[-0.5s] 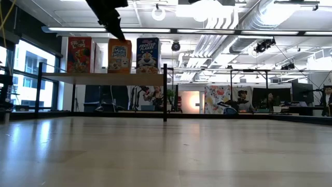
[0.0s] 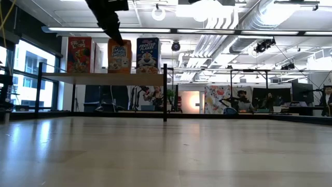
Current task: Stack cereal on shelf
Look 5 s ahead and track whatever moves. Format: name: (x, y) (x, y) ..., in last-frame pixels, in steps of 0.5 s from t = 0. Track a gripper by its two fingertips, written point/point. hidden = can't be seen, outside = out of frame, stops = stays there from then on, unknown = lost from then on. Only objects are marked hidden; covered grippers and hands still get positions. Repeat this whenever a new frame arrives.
robot's left gripper: (122, 43)/(123, 45) (118, 43)/(119, 46) (117, 43)/(118, 46) (118, 43)/(119, 46) (117, 41)/(118, 44) (119, 32)/(120, 35) (113, 2)/outside outside (92, 2)/outside (88, 16)/(80, 7) (79, 17)/(68, 7)
robot's right gripper: (186, 1)/(189, 9) (186, 1)/(189, 9) (186, 1)/(189, 9) (186, 1)/(189, 9) (186, 1)/(189, 9) (186, 1)/(189, 9) outside/(190, 8) (191, 1)/(191, 10) (203, 16)/(203, 25) (225, 16)/(222, 29) (241, 21)/(234, 35)

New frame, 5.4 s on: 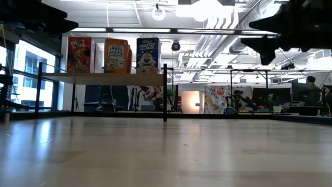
robot's left gripper: (78, 25)/(68, 16) (79, 33)/(68, 26) (81, 49)/(71, 44) (83, 39)/(74, 33) (83, 36)/(74, 29) (86, 40)/(77, 34) (87, 41)/(78, 39) stops
robot's right gripper: (248, 31)/(240, 45) (251, 35)/(243, 48) (255, 39)/(248, 51) (259, 56)/(253, 67) stops

